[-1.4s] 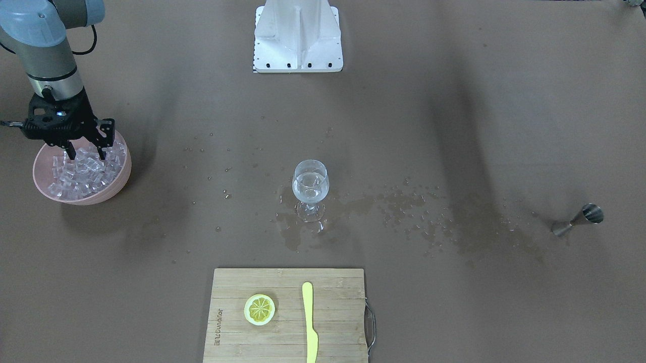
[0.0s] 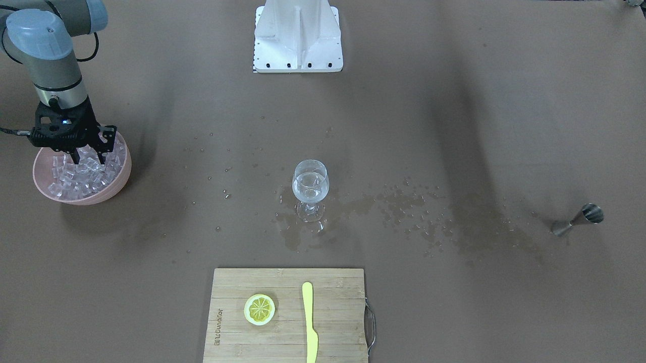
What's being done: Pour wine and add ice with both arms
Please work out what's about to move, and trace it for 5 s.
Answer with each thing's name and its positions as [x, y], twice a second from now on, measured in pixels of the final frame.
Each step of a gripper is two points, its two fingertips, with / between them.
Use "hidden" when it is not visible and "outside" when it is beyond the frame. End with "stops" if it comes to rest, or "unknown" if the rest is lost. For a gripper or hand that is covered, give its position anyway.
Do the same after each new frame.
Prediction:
clear ice cube: [89, 161] [92, 156] [95, 150] [98, 144] [165, 149] [232, 154] [299, 159] [302, 167] [306, 175] [310, 184] [310, 184]
robot's right gripper: [109, 161]/[86, 161] [110, 162]/[91, 162] [104, 162]/[92, 163] [111, 144]/[98, 146] [204, 140]/[191, 145] [266, 146]/[253, 150] [305, 157]/[293, 159] [313, 156]/[300, 159] [316, 161]/[302, 163] [325, 160]/[287, 165] [275, 172]/[226, 183]

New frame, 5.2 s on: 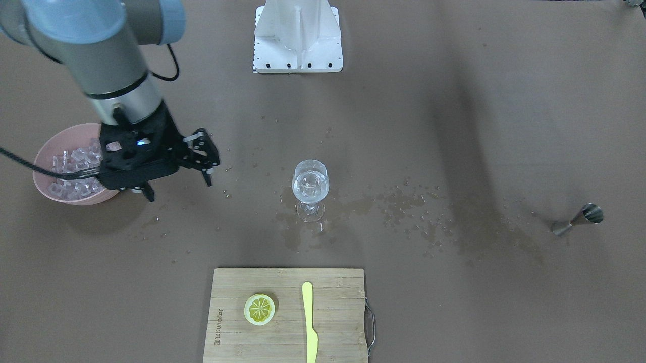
robot's right gripper: [219, 180]/[170, 193] [70, 187]/[15, 205] outside outside outside outside outside outside outside outside outside

